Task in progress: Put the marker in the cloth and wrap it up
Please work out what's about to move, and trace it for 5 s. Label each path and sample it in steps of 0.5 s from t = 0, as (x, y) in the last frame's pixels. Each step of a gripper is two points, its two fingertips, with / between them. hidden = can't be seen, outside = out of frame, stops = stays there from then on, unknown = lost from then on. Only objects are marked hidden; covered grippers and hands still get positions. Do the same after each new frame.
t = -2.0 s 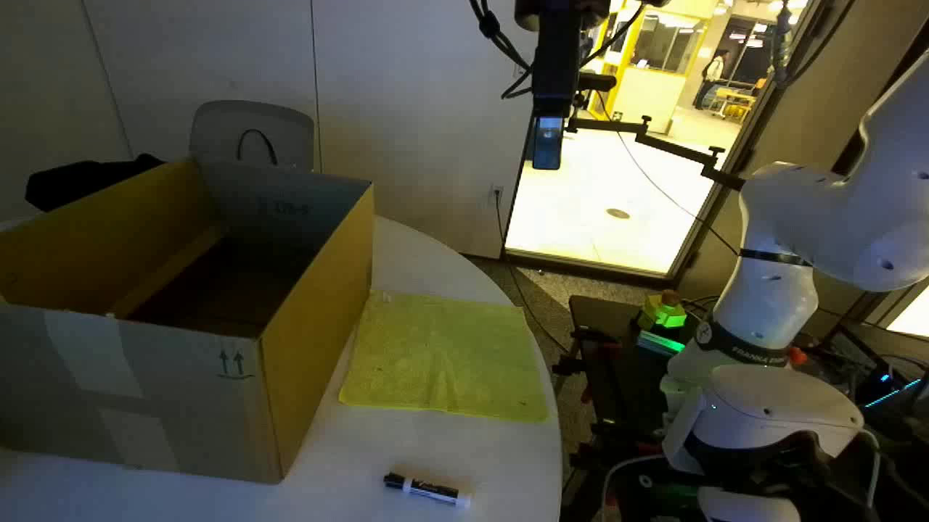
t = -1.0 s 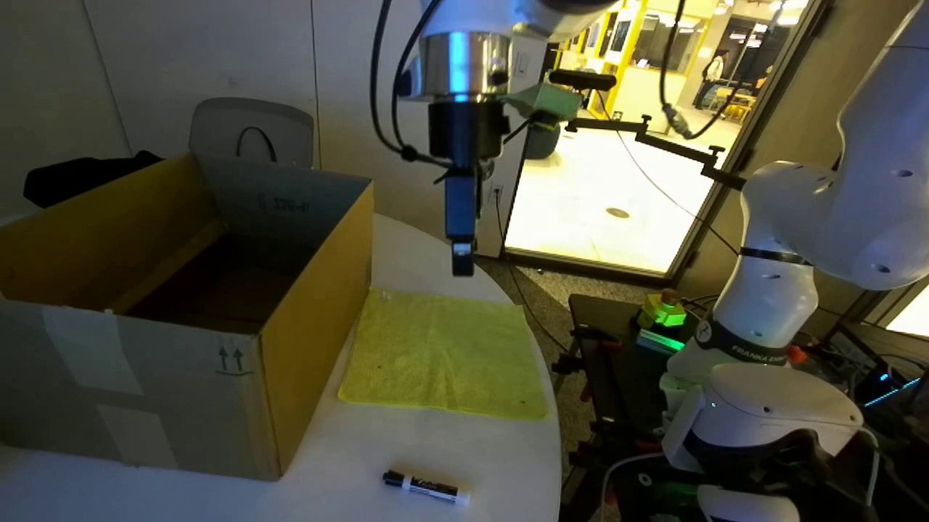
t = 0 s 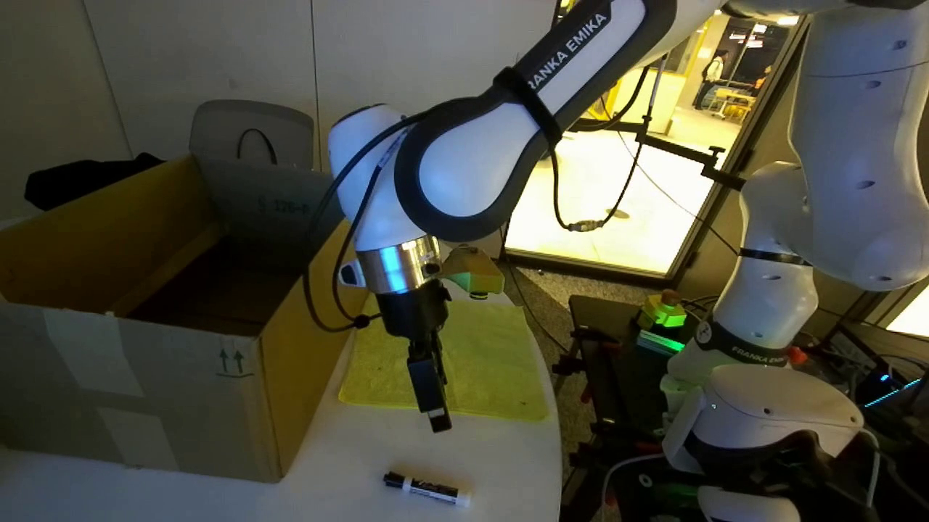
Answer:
black and white marker: (427, 490) (427, 490) (427, 490) (427, 490) (427, 490) (427, 490) (423, 480) (415, 454) (418, 395) (426, 343) (435, 338)
gripper: (439, 384)/(443, 425) (458, 400)/(461, 442) (430, 420)/(418, 464) (430, 443)/(422, 494) (442, 467)/outside (440, 480)/outside (428, 491)/(425, 513) (421, 468)/(419, 480) (419, 385)/(416, 394) (428, 340)/(424, 348) (442, 329)/(438, 336)

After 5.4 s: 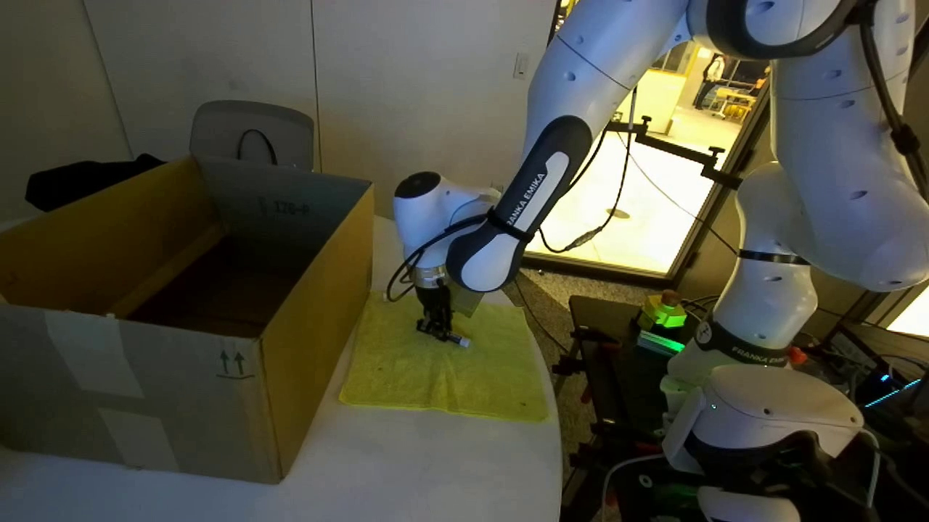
yellow cloth: (444, 357) (444, 357) (444, 357) (444, 357) (444, 357) (443, 357) (441, 359) (441, 359) (445, 354) (449, 347) (455, 339)
gripper: (446, 331)/(442, 337) (449, 324)/(438, 343) (443, 311)/(424, 343) (435, 347)/(423, 386) (443, 374)/(436, 415) (441, 376)/(435, 415) (434, 385)/(430, 405) (430, 388)/(429, 393) (431, 360)/(430, 365) (444, 329)/(442, 333) (458, 312)/(454, 315)

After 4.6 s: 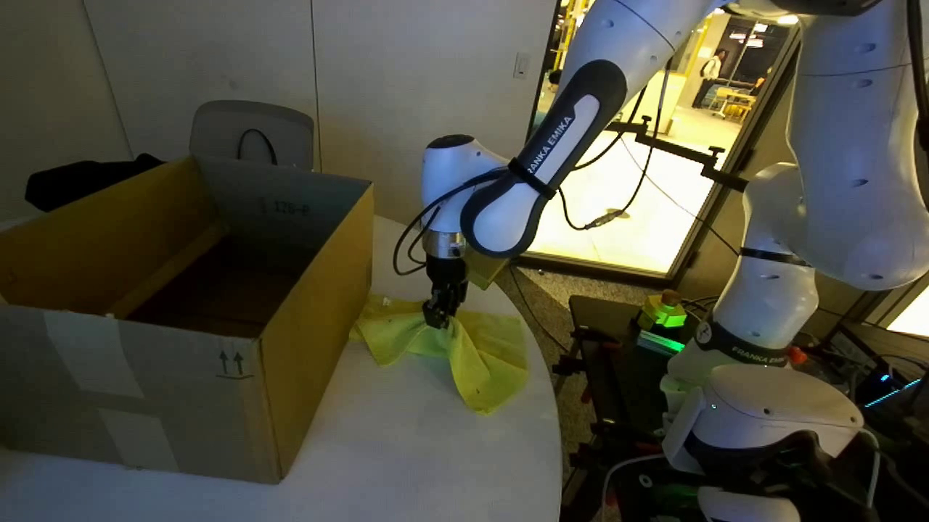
gripper: (448, 325)/(445, 329) (460, 310)/(456, 312) (469, 311)/(457, 314) (472, 306)/(440, 313) (490, 315)/(459, 328) (519, 334)/(496, 354) (531, 342)/(514, 364) (536, 350)/(522, 376) (525, 349)/(512, 375) (516, 349)/(505, 377) (510, 350)/(502, 375)

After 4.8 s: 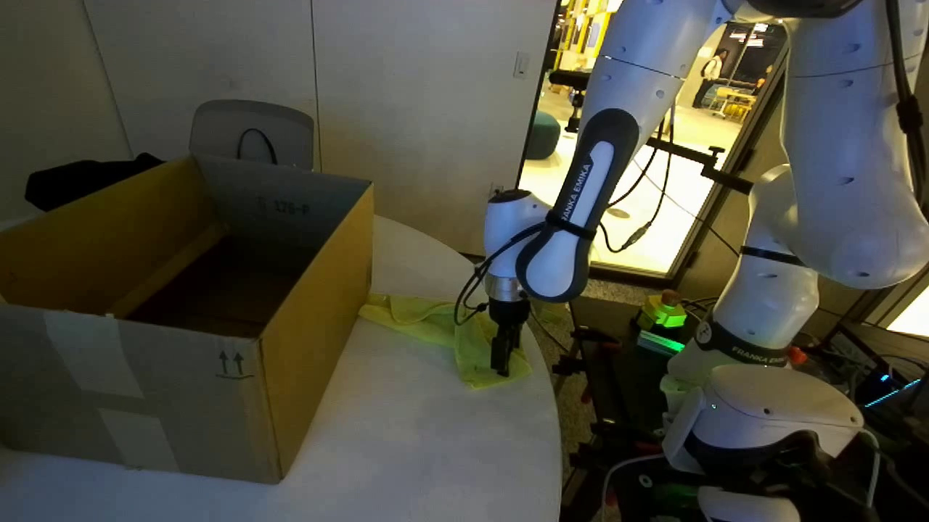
yellow cloth: (456, 336) (452, 332) (454, 329) (454, 319) (448, 310) (430, 307) (413, 305) (402, 310) (392, 321) (388, 326) (388, 328)
gripper: (513, 350)/(504, 377) (504, 354)/(499, 369) (510, 357)/(510, 360) (522, 330)/(522, 333) (506, 289)/(505, 292) (465, 275)/(463, 278) (429, 290)/(426, 292) (408, 313)/(405, 315) (405, 315)/(395, 323) (411, 286)/(385, 302) (412, 291)/(394, 315)

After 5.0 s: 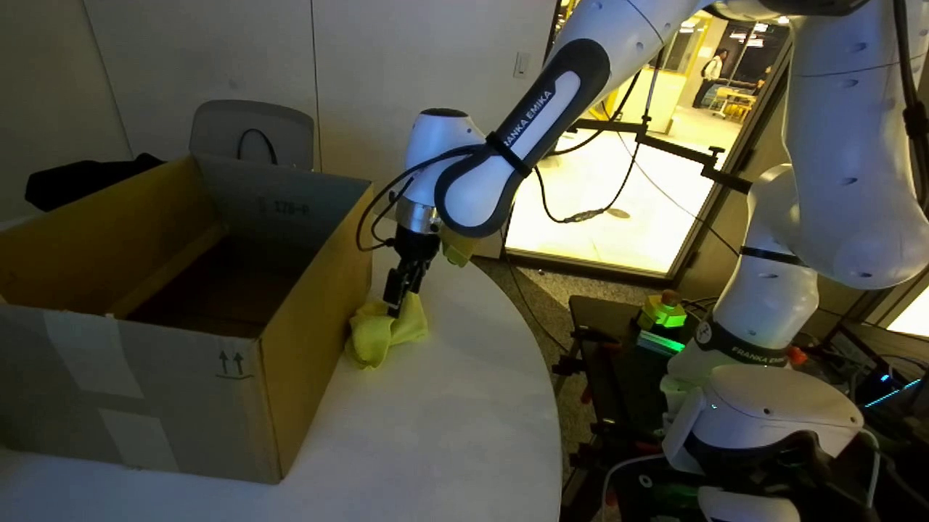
yellow cloth: (388, 328) (388, 328) (388, 328) (387, 328) (386, 327) (385, 326) (386, 322) (387, 303) (369, 254) (319, 196) (234, 229)
gripper: (412, 291)/(394, 315) (412, 286)/(407, 313) (403, 297)/(401, 324) (406, 315)/(400, 343) (405, 322)/(392, 349) (404, 329)/(394, 346) (403, 335)/(402, 336) (415, 311)/(415, 311) (400, 247)/(400, 247) (331, 184)/(331, 184) (268, 231)/(268, 231)

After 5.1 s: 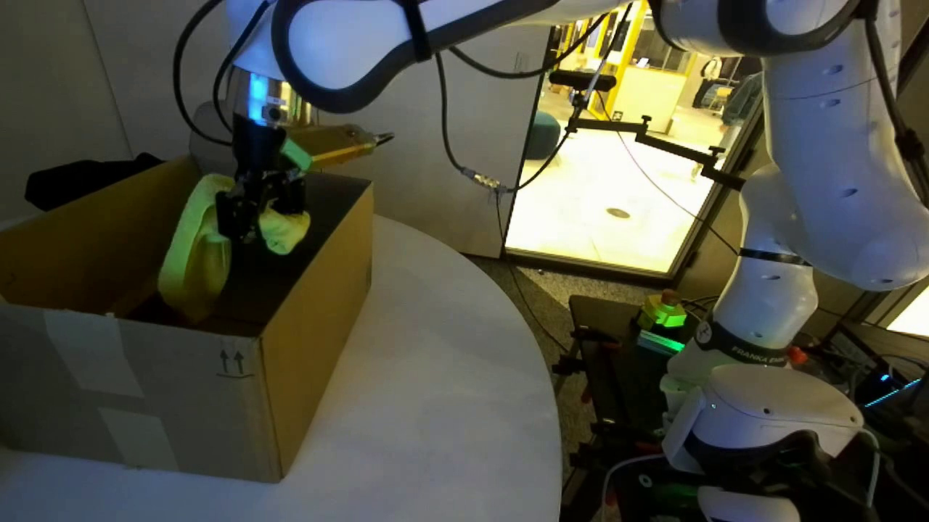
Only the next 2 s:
yellow cloth: (222, 241) (212, 300) hidden hidden hidden
gripper: (264, 243)/(264, 243) (262, 266)/(242, 277) (276, 231)/(230, 250) (336, 177)/(297, 190) (443, 177)/(420, 189)

